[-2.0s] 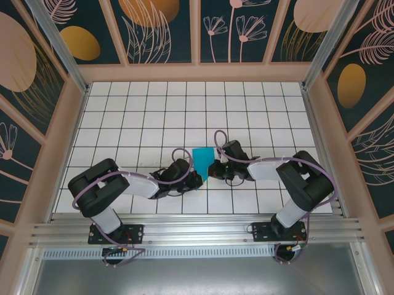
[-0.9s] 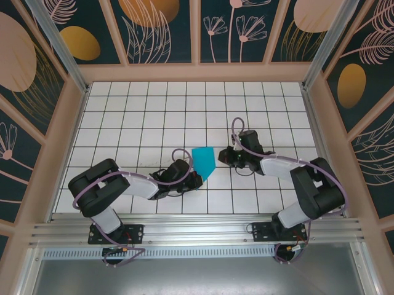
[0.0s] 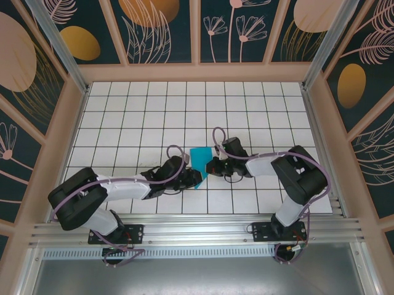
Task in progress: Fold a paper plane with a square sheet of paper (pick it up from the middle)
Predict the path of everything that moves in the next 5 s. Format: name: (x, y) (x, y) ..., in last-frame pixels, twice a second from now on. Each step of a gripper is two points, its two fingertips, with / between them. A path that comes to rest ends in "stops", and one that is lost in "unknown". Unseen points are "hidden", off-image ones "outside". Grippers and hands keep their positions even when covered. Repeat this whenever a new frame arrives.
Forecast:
robot's left gripper: (198, 179)/(202, 178) (207, 175)/(209, 172) (203, 178)/(204, 177) (207, 174)/(208, 173) (206, 177)/(206, 176) (197, 183)/(197, 183) (193, 187)/(194, 186) (199, 180)/(200, 179) (194, 187)/(196, 186) (196, 171)/(198, 170) (201, 168)/(203, 168)
robot's right gripper: (207, 170)/(207, 170) (209, 169)/(209, 169) (209, 169)/(209, 169) (209, 169)/(209, 169) (209, 169)/(210, 169) (210, 169)/(210, 169) (210, 169)/(210, 169) (210, 169)/(210, 169) (210, 169)/(210, 169) (215, 154)/(218, 155) (216, 161)/(222, 164)

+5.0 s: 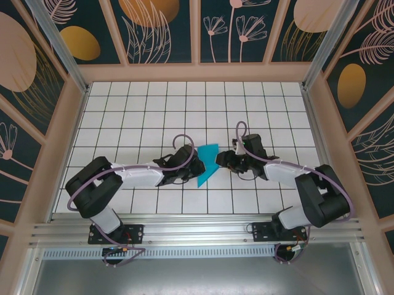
folded blue paper: (207, 162) (206, 162) (203, 162) (202, 162) (203, 160) (203, 159) (204, 159) (204, 159) (203, 158) (198, 158) (195, 162)
robot's left gripper: (201, 168)/(203, 168) (200, 170)/(202, 169) (199, 171)/(201, 170) (191, 172)/(196, 170) (187, 170)/(196, 169) (194, 171)/(203, 173) (192, 170)/(201, 172) (192, 171)/(199, 173) (192, 170)/(196, 171) (191, 173)/(192, 173) (187, 177)/(188, 177)
robot's right gripper: (215, 161)/(221, 164) (210, 166)/(216, 168) (206, 165)/(210, 165) (207, 165)/(207, 165) (205, 163)/(206, 164) (207, 162)/(207, 163) (207, 163)/(208, 163) (206, 161)/(207, 161) (207, 161)/(207, 161) (207, 158)/(211, 161) (208, 152)/(213, 154)

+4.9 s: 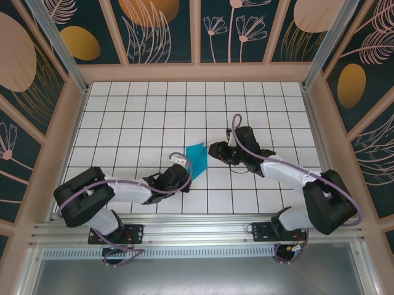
folded blue paper: (196, 162) (191, 163) (195, 162) (198, 162) (201, 162) (203, 163) stops
robot's right gripper: (209, 151)/(214, 153) (202, 161)/(203, 161) (197, 161)/(198, 161) (212, 162)/(215, 163) (206, 159)/(214, 163) (200, 159)/(204, 161) (202, 159)/(203, 160) (202, 160)/(204, 161) (201, 159)/(203, 160) (202, 157)/(207, 160) (203, 153)/(206, 154)

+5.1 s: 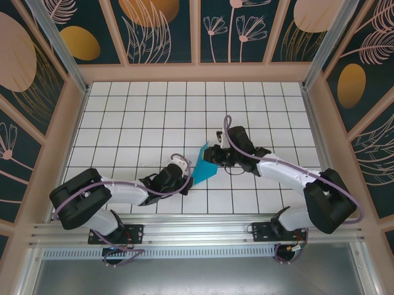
robot's left gripper: (192, 179)/(192, 179) (194, 182)/(195, 182) (195, 181)/(195, 182) (196, 181)/(197, 181) (198, 178)/(201, 179) (199, 179)/(200, 179) (198, 181)/(198, 181) stops
robot's right gripper: (203, 156)/(206, 157) (198, 164)/(200, 165) (201, 157)/(205, 158) (199, 167)/(201, 168) (198, 166)/(201, 166) (199, 165)/(201, 166) (198, 161)/(202, 161) (200, 165)/(203, 166) stops

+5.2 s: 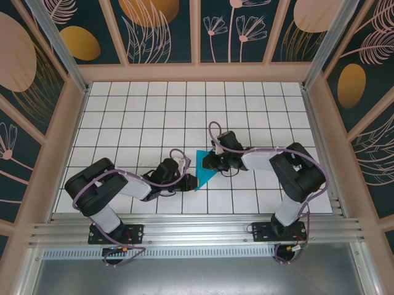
robot's left gripper: (198, 182)/(199, 182) (198, 182)/(198, 182) (198, 182)/(198, 182) (197, 182)/(198, 182) (196, 182)/(196, 182) (196, 182)/(198, 182) (196, 182)/(197, 182) (196, 185)/(197, 185) (191, 190)/(194, 190) (193, 175)/(196, 174) (199, 178)/(201, 177)

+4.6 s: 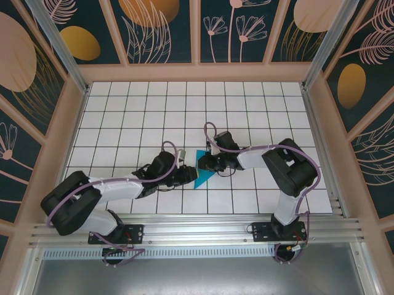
folded blue paper: (206, 167) (206, 167) (206, 167) (206, 167) (206, 167) (206, 167) (206, 167) (206, 167) (206, 167) (205, 164) (208, 154)
robot's left gripper: (196, 175)/(198, 174) (199, 179)/(202, 178) (197, 185)/(200, 184) (196, 188)/(198, 187) (195, 176)/(198, 175) (201, 175)/(204, 174) (200, 179)/(201, 179) (197, 180)/(198, 180) stops
robot's right gripper: (198, 167)/(200, 167) (198, 167)/(200, 167) (198, 167)/(200, 167) (198, 167)/(200, 167) (198, 167)/(200, 167) (198, 167)/(200, 167) (198, 167)/(200, 167) (199, 163)/(202, 164) (202, 163)/(203, 164) (200, 169)/(201, 169) (204, 158)/(205, 158)

